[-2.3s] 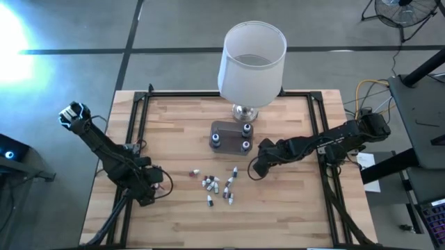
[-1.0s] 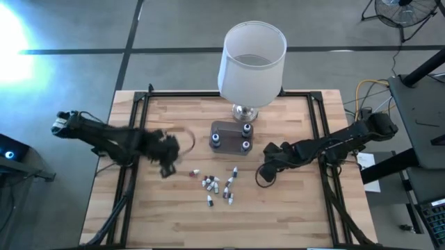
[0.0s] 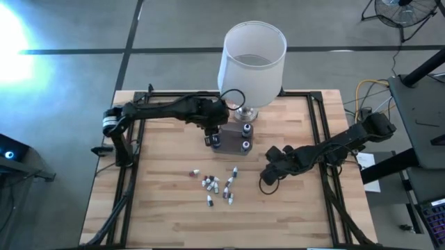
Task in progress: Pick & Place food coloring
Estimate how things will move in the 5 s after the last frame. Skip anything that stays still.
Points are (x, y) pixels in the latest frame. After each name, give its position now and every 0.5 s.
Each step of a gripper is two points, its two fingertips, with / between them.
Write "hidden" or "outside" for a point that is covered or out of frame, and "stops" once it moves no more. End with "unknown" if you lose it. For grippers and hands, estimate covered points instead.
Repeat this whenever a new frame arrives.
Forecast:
robot's left gripper: (216, 124)/(216, 128) (217, 127)/(217, 131) (214, 131)/(215, 134) (214, 130)/(215, 133) (213, 129)/(215, 136) (211, 121)/(212, 127) (198, 159)/(199, 166) (196, 171)/(197, 177) (196, 168)/(197, 173) (200, 167)/(201, 168) (217, 147)/(218, 148)

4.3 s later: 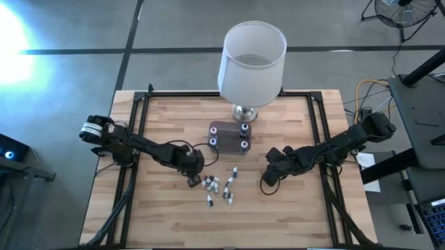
small red food coloring bottle: hidden hidden (229, 130) (232, 141) (234, 149) (234, 149) (234, 149) hidden hidden hidden hidden
small blue food coloring bottle: (235, 172) (235, 172) (235, 172) (235, 172) (235, 172) hidden hidden hidden hidden hidden (223, 148)
robot's left gripper: (199, 168)/(200, 171) (205, 163)/(206, 164) (230, 126)/(231, 127) (220, 130)/(222, 136) (192, 147)/(195, 153) (186, 156)/(189, 161) (184, 152)/(187, 157) (181, 150)/(185, 155) (176, 147)/(180, 153) (177, 149)/(180, 155) (188, 163)/(189, 169)
robot's right gripper: (267, 168)/(271, 164) (267, 168)/(271, 164) (267, 168)/(270, 164) (259, 174)/(261, 169) (245, 174)/(242, 169) (236, 173)/(232, 170) (237, 175)/(233, 172) (238, 172)/(236, 169) (233, 160)/(233, 159) (226, 132)/(229, 128) (233, 148)/(237, 137)

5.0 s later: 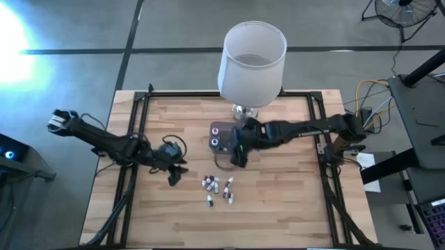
small dark food coloring bottle: (204, 181) hidden hidden hidden hidden hidden hidden (231, 147) stops
robot's left gripper: (188, 163)/(189, 169) (195, 172)/(199, 175) (201, 178)/(206, 181) (205, 180)/(209, 183) (205, 178)/(207, 180) (214, 166)/(215, 166) (228, 130)/(229, 131) (216, 139)/(219, 146) (187, 167)/(192, 172) (175, 165)/(179, 171) (169, 163)/(173, 169)
robot's right gripper: (233, 148)/(237, 137) (256, 161)/(266, 156) (263, 169)/(273, 163) (269, 175)/(278, 169) (268, 176)/(278, 169) (267, 172)/(275, 168) (267, 171)/(275, 167) (260, 188)/(264, 180) (242, 194)/(248, 189) (232, 200)/(240, 199) (229, 200)/(238, 199)

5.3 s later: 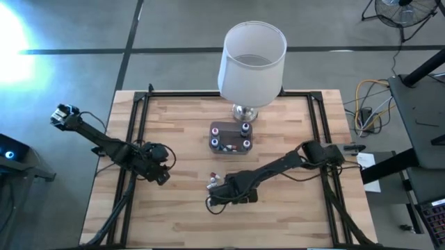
small red food coloring bottle: (215, 176) (215, 176) (215, 176) (215, 176) (215, 176) (215, 176) (215, 176) (217, 166) (221, 154) (224, 142) (226, 140)
robot's left gripper: (169, 162)/(172, 168) (169, 161)/(172, 168) (169, 161)/(172, 167) (177, 162)/(180, 167) (183, 161)/(187, 165) (202, 166)/(203, 173) (214, 169)/(212, 177) (217, 174)/(215, 180) (216, 168)/(215, 170) (220, 145)/(220, 147) (231, 129)/(233, 133)
robot's right gripper: (227, 201)/(235, 201) (231, 197)/(236, 196) (234, 187)/(236, 186) (234, 138)/(238, 136) (234, 136)/(243, 128) (241, 169)/(249, 160) (246, 184)/(255, 176) (245, 180)/(254, 173) (246, 180)/(254, 173) (245, 175)/(253, 170) (245, 175)/(253, 171)

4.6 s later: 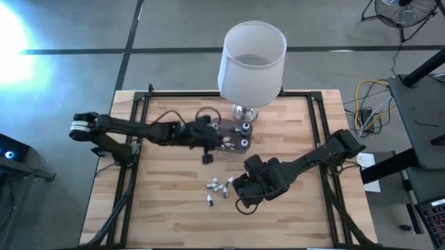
small dark food coloring bottle: (229, 144) (232, 143) (236, 141) (239, 139) (239, 139) (239, 139) (239, 139) hidden hidden hidden hidden
small green food coloring bottle: (229, 183) hidden hidden hidden hidden hidden hidden hidden (225, 131) stops
robot's left gripper: (223, 138)/(224, 140) (230, 128)/(232, 134) (200, 153)/(199, 161) (181, 161)/(182, 167) (184, 156)/(185, 162) (184, 155)/(186, 161) (184, 155)/(186, 161) (184, 155)/(186, 161) (191, 159)/(193, 165) (209, 170)/(208, 178) (217, 176)/(215, 184)
robot's right gripper: (245, 174)/(253, 169) (245, 176)/(253, 172) (242, 191)/(248, 184) (239, 185)/(235, 176) (235, 184)/(230, 177) (233, 186)/(229, 179) (234, 180)/(234, 179) (231, 130)/(234, 126) (233, 154)/(236, 144) (239, 173)/(246, 165) (243, 181)/(252, 175)

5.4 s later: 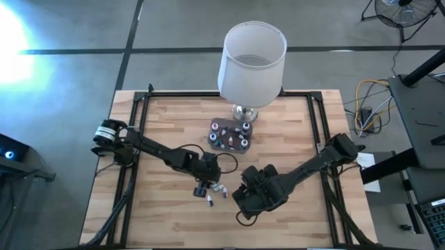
robot's left gripper: (218, 178)/(217, 183) (220, 177)/(220, 177) (225, 160)/(225, 160) (228, 125)/(228, 127) (220, 140)/(219, 148) (194, 163)/(193, 170) (182, 160)/(183, 167) (181, 155)/(182, 163) stops
robot's right gripper: (243, 182)/(251, 176) (243, 182)/(252, 176) (248, 174)/(256, 169) (258, 171)/(266, 167) (254, 178)/(261, 172) (231, 192)/(237, 188) (220, 192)/(227, 189) (227, 188)/(232, 186) (230, 185)/(235, 182) (229, 197)/(240, 196) (231, 198)/(239, 197)

